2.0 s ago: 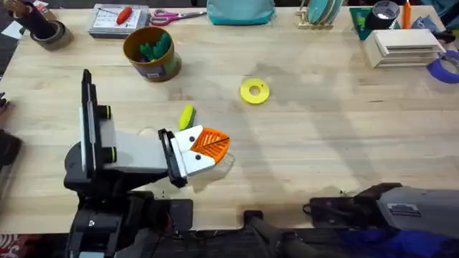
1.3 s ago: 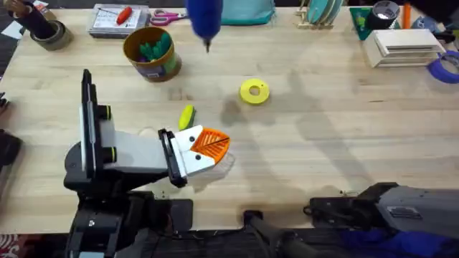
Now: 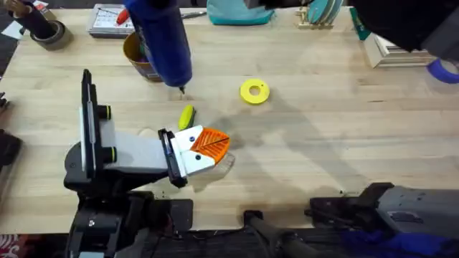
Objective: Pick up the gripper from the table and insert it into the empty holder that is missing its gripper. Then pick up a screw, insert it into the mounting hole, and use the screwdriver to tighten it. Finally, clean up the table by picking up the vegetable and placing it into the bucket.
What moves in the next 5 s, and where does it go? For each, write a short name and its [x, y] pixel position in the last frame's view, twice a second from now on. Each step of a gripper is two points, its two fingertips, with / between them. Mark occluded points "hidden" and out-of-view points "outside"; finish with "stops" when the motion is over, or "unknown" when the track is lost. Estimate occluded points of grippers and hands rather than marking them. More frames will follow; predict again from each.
blue electric screwdriver: [159, 30] [158, 32] [155, 34] [152, 42] [150, 49] [150, 53] [151, 57] [152, 62] [151, 65] [151, 68] [153, 72]
right gripper: outside outside [119, 7]/[122, 0] [122, 27]/[124, 7] [126, 46]/[126, 14] [132, 59]/[130, 24] [139, 69]/[134, 35] [146, 80]/[138, 45] [145, 85]/[138, 50] [143, 88]/[136, 53] [146, 92]/[139, 57]

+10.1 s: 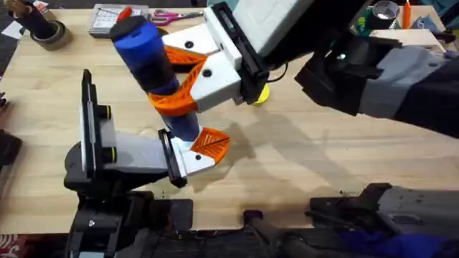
blue electric screwdriver: [156, 75] [156, 76] [156, 76] [156, 76] [154, 66] [179, 37] [263, 17] [310, 26] [315, 55] [321, 78] [326, 90]
right gripper: [148, 95]/[141, 61] [148, 95]/[141, 61] [148, 95]/[141, 61] [148, 95]/[141, 61] [146, 85]/[139, 51] [160, 26]/[160, 12] outside outside outside [305, 89]/[309, 66] [309, 105]/[313, 73]

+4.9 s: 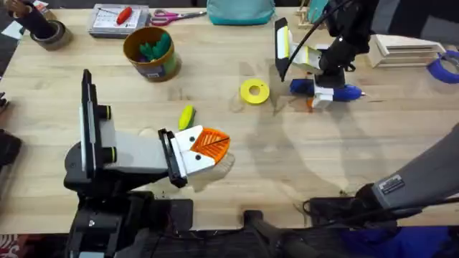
yellow and green toy corn: [187, 120] hidden [187, 120] [187, 120] hidden [187, 120] [187, 120] [187, 120] [187, 120] [185, 119] [180, 110]
left gripper: [229, 137]/[229, 140] [220, 115]/[238, 157] [210, 97]/[235, 137] [196, 83]/[228, 109] [177, 79]/[211, 94] [160, 87]/[195, 103] [159, 101]/[197, 112] [162, 114]/[204, 119] [166, 117]/[207, 123] [175, 119]/[196, 122] [172, 109]/[191, 112]
right gripper: [310, 109]/[313, 77] [307, 85]/[313, 51] [311, 48]/[323, 17] [321, 39]/[346, 11] [329, 78]/[368, 55] [323, 95]/[360, 73] [322, 94]/[359, 73] stops

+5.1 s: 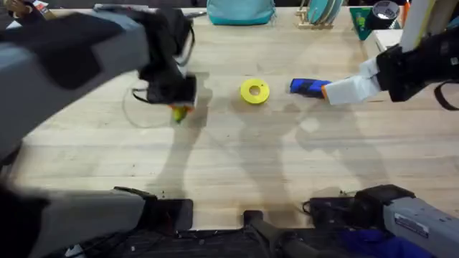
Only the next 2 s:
yellow and green toy corn: [179, 108] [142, 52] [124, 18] [136, 31] [152, 48]
left gripper: [171, 107]/[190, 110] [132, 49]/[152, 51] [113, 14]/[134, 16] [125, 24]/[145, 24] [112, 26]/[157, 26]

